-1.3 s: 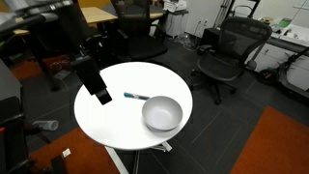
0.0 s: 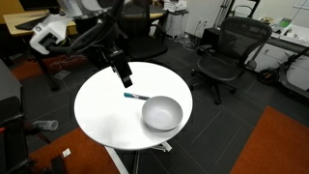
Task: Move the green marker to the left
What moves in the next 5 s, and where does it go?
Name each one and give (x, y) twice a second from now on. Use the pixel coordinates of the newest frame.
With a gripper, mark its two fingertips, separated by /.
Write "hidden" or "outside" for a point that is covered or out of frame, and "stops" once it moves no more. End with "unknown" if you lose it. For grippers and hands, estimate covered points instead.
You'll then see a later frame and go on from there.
green marker: (137, 97) (137, 97) (137, 97) (137, 97) (137, 97) (137, 97) (137, 97) (137, 97) (137, 97) (136, 95) (134, 89)
gripper: (129, 85)/(118, 71) (136, 78)/(129, 65) (134, 81)/(129, 67) (136, 85)/(133, 72) (137, 89)/(136, 77) (135, 93)/(136, 81) (135, 97)/(137, 84) (137, 100)/(139, 87) (139, 101)/(141, 91) (142, 99)/(142, 96) (141, 94)/(141, 91)

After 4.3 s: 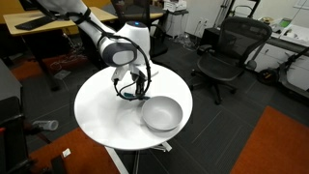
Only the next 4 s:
green marker: (137, 97) (134, 91) (132, 86) (123, 76) (118, 70) stops
gripper: (141, 99)/(142, 95) (142, 96)/(142, 94) (136, 87)/(136, 85) (127, 78)/(127, 76) (122, 70)/(121, 68) (123, 70)/(122, 68) (124, 72)/(123, 70) (127, 73)/(123, 68) (132, 70)/(125, 62)

